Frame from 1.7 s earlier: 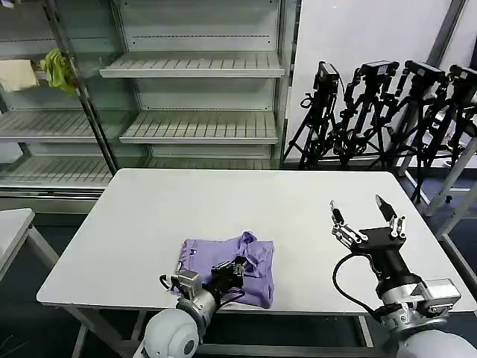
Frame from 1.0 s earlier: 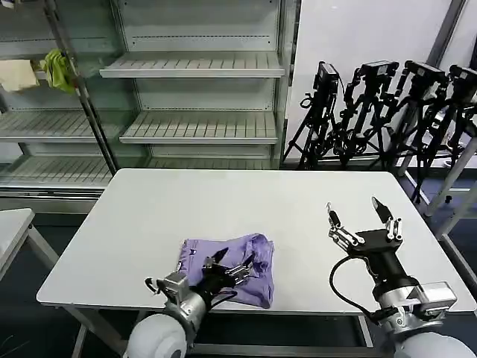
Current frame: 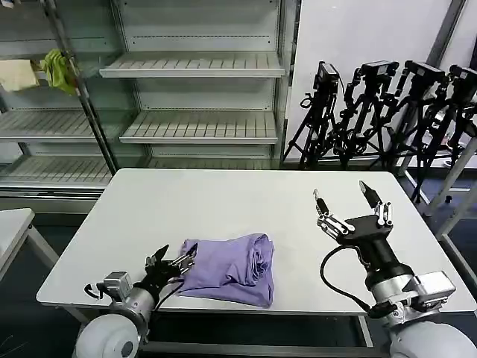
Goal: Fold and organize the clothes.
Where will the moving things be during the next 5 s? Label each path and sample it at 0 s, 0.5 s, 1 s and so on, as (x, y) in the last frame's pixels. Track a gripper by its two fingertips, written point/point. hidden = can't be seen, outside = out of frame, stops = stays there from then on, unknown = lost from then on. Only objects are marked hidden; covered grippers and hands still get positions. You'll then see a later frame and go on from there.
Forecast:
purple printed shirt: (228, 271) (228, 271) (228, 271) (229, 271) (225, 271) (188, 260) (122, 235) (126, 232) (148, 235) (189, 238) (194, 238)
robot's left gripper: (169, 243)/(194, 242) (167, 258)/(190, 255) (183, 262)/(186, 261) (185, 262)/(186, 262) (183, 259)/(184, 259) (145, 244)/(145, 244) (82, 209)/(82, 209) (82, 185)/(82, 185) (178, 224)/(179, 224) (217, 233)/(240, 236) (225, 216)/(250, 218)
robot's right gripper: (319, 188)/(358, 181) (322, 188)/(361, 181) (324, 189)/(363, 182) (325, 189)/(364, 182) (327, 190)/(366, 183) (324, 188)/(363, 180) (325, 182)/(364, 175) (332, 185)/(372, 180) (338, 199)/(376, 194) (336, 208)/(374, 204) (324, 210)/(361, 205)

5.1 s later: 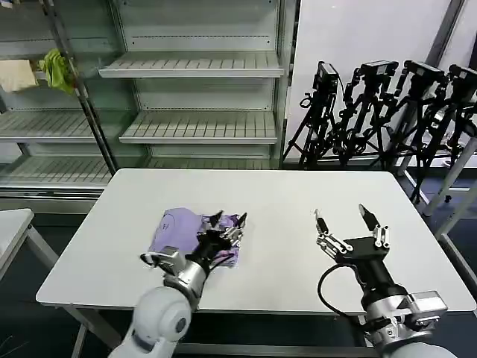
purple printed shirt: (195, 238) (195, 238) (195, 238) (195, 238) (195, 238) (195, 238) (205, 240) (227, 241) (247, 242) (257, 242) (258, 242)
robot's left gripper: (220, 211)/(246, 213) (158, 207)/(186, 208) (117, 217)/(148, 215) (106, 221)/(138, 219) (102, 222)/(134, 220) (102, 222)/(134, 219) (105, 220)/(138, 218) (114, 219)/(146, 217) (121, 217)/(153, 217) (124, 218)/(155, 218) (126, 211)/(158, 212)
robot's right gripper: (319, 209)/(356, 204) (274, 208)/(304, 206) (244, 226)/(270, 223) (227, 240)/(252, 236) (226, 246)/(241, 244) (236, 248)/(236, 248) (244, 246)/(244, 246) (270, 243)/(270, 243) (294, 238)/(294, 238) (286, 236)/(312, 232) (298, 227)/(325, 222)

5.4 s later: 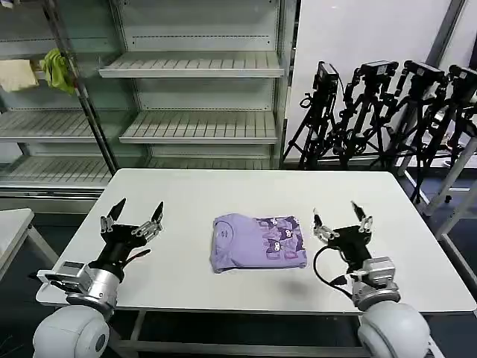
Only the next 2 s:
robot's left gripper: (127, 199)/(159, 201) (123, 189)/(156, 193) (119, 187)/(154, 191) stops
robot's right gripper: (317, 208)/(348, 202) (345, 189)/(382, 183) (354, 183)/(393, 176) stops

